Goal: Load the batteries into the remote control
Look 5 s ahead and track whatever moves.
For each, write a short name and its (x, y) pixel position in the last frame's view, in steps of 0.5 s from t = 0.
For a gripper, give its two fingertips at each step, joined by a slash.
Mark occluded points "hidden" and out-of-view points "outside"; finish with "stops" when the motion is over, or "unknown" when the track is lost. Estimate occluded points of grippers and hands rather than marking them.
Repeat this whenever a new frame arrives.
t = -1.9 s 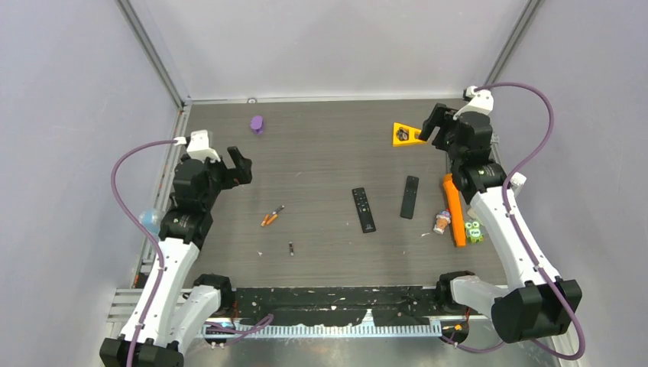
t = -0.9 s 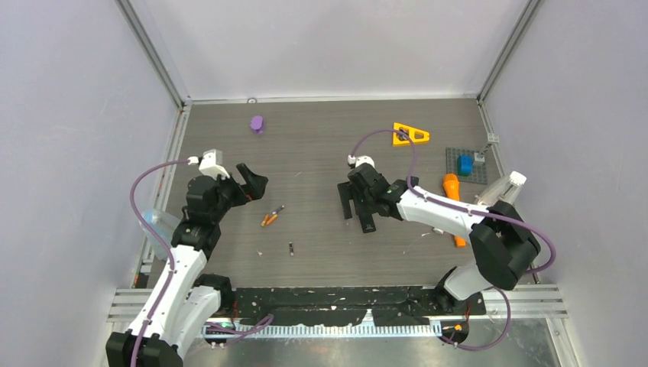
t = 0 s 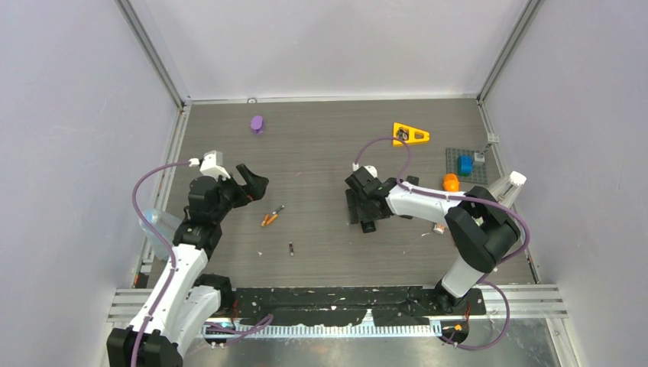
black remote control: (363, 210) (361, 205) (312, 142) (293, 129) (292, 138) (292, 141) (289, 145) (285, 149) (282, 152) (285, 143) (278, 134)
robot's left gripper: (243, 186)/(266, 178) (252, 182)/(274, 178) (262, 135)/(278, 139) (290, 125)/(291, 129) (295, 126)/(296, 128) (295, 131)/(297, 129) (281, 139)/(284, 131) (277, 145)/(280, 135) (278, 149)/(281, 139) (279, 153)/(282, 136) (278, 134)/(279, 125)
robot's right gripper: (357, 220)/(376, 217) (358, 214)/(370, 212) (310, 155)/(318, 152) (296, 143)/(297, 142) (295, 152)/(297, 151) (296, 156)/(300, 154) (290, 166)/(310, 145) (286, 172)/(301, 159) (286, 161)/(295, 155) (287, 157)/(292, 154) (286, 136)/(288, 136)

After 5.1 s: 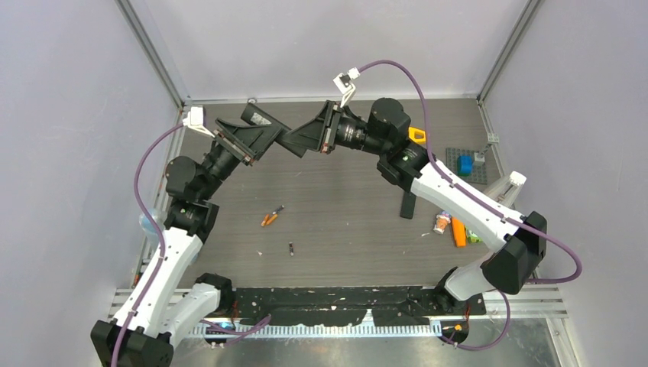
robot's left gripper: (278, 131)/(279, 124) (277, 123)/(276, 123) (277, 123)/(277, 123) (278, 122)/(278, 121) (279, 128)/(278, 126) (271, 125)/(271, 123) (267, 121)/(267, 119) (269, 119)/(269, 116) (270, 117)/(269, 114) (274, 120)/(274, 117) (278, 125)/(277, 123)
robot's right gripper: (284, 138)/(286, 138) (283, 143)/(284, 143) (283, 139)/(285, 142) (282, 141)/(283, 143) (286, 145)/(287, 146) (293, 145)/(294, 148) (293, 142)/(297, 149) (276, 135)/(281, 143) (274, 134)/(278, 140) (282, 138)/(283, 140) (287, 143)/(287, 145)

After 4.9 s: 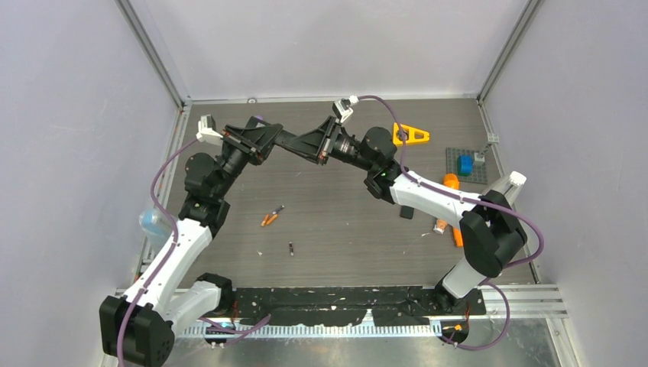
black remote control: (279, 137) (277, 137) (274, 137) (272, 137) (270, 130) (267, 129) (266, 134) (264, 151) (271, 161) (277, 165) (282, 165)
black battery cover: (297, 145) (295, 146) (292, 145) (290, 146) (288, 141) (289, 138) (289, 128) (320, 147) (335, 195) (338, 201) (338, 201)
robot's left gripper: (278, 125)/(277, 123) (272, 122)/(271, 120) (271, 126)/(271, 124) (271, 126)/(272, 124) (270, 120)/(271, 118) (270, 120)/(272, 119) (269, 124)/(271, 123) (267, 144)/(270, 144) (277, 153)/(280, 154) (284, 159)/(286, 160) (290, 157)/(291, 158)
robot's right gripper: (287, 143)/(287, 145) (288, 138)/(289, 143) (290, 142)/(293, 148) (294, 144)/(298, 151) (296, 142)/(299, 146) (297, 140)/(299, 143) (298, 124)/(299, 127) (327, 142)/(328, 144) (340, 194)/(343, 195) (330, 182)/(347, 182) (299, 186)/(307, 171)

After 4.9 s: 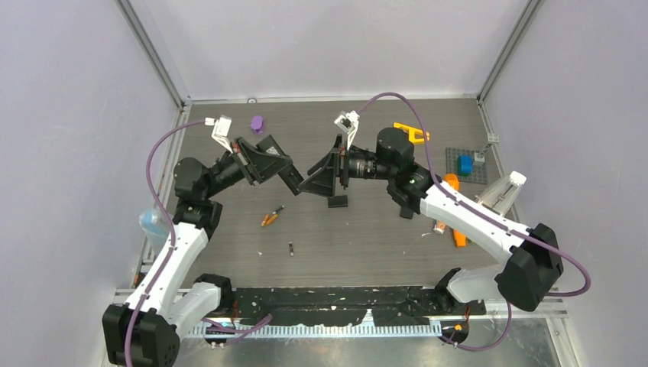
black remote control: (282, 165) (280, 164) (280, 159) (279, 161) (261, 162) (239, 177) (237, 191) (236, 195) (247, 196) (258, 196) (276, 179)
small dark battery: (292, 248) (292, 248) (292, 248) (292, 248) (292, 248) (292, 248) (292, 248) (292, 248) (302, 228) (312, 206) (316, 193)
robot's left gripper: (290, 157)/(291, 158) (289, 156)/(289, 157) (282, 149)/(282, 151) (279, 148)/(279, 148) (256, 145)/(259, 145) (237, 165)/(241, 165) (237, 181)/(240, 181) (235, 185)/(238, 184) (235, 187)/(238, 187) (258, 184)/(261, 184) (278, 164)/(279, 164)
robot's right gripper: (300, 186)/(308, 171) (293, 184)/(296, 177) (290, 178)/(291, 177) (289, 181)/(289, 180) (291, 183)/(302, 177) (290, 226)/(302, 223) (287, 246)/(298, 244) (288, 249)/(297, 246) (296, 252)/(298, 252) (313, 217)/(314, 216) (316, 194)/(318, 193)

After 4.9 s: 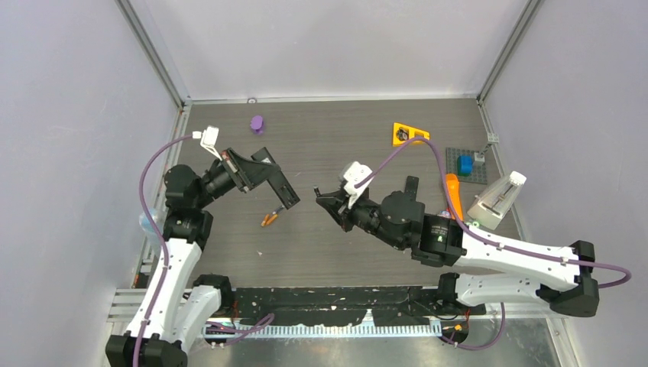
black remote control: (275, 178) (279, 183) (280, 189) (280, 195) stops
small dark battery: (318, 193) (301, 195) (295, 198) hidden hidden (293, 209) stops
robot's left gripper: (277, 165)/(278, 165) (282, 168)/(282, 167) (282, 177)/(282, 175) (282, 181)/(283, 180) (282, 183)/(283, 182) (282, 185)/(283, 183) (281, 185)/(282, 183) stops
robot's right gripper: (319, 197)/(320, 195) (307, 192)/(308, 191) (306, 212)/(307, 211) (304, 215)/(305, 214) (302, 215)/(305, 212) (302, 214)/(307, 208) (301, 213)/(304, 211) (303, 212)/(306, 210) (304, 213)/(307, 211) (303, 211)/(306, 209) (301, 209)/(305, 206)

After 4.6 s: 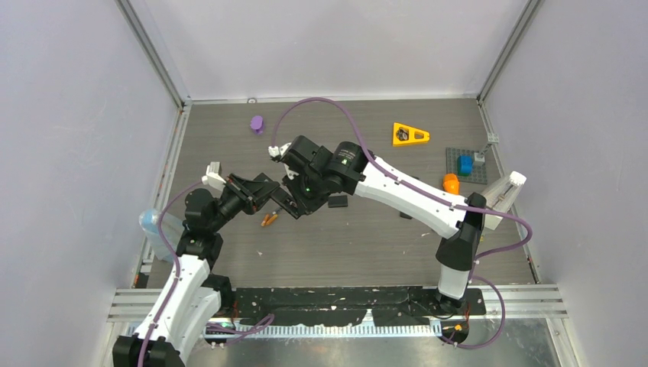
black remote control: (280, 196) (280, 196) (280, 196) (280, 196) (280, 195) (280, 194) (280, 189) (278, 183) stops
small dark battery: (292, 205) (292, 205) (292, 205) (292, 204) (293, 203) (293, 202) (292, 195) (290, 188) (289, 185) stops
robot's left gripper: (278, 185)/(278, 183) (277, 185)/(277, 183) (277, 186)/(277, 183) (278, 186)/(277, 183) (278, 185)/(278, 182) (278, 184)/(277, 181) (276, 179)/(275, 177) (274, 174)/(273, 171) stops
robot's right gripper: (303, 210)/(306, 208) (300, 207)/(303, 204) (298, 207)/(305, 202) (299, 204)/(309, 198) (298, 203)/(309, 197) (292, 201)/(308, 193) (295, 184)/(317, 187) (298, 181)/(310, 191) (297, 175)/(303, 184) (294, 178)/(300, 187) (294, 182)/(299, 188)

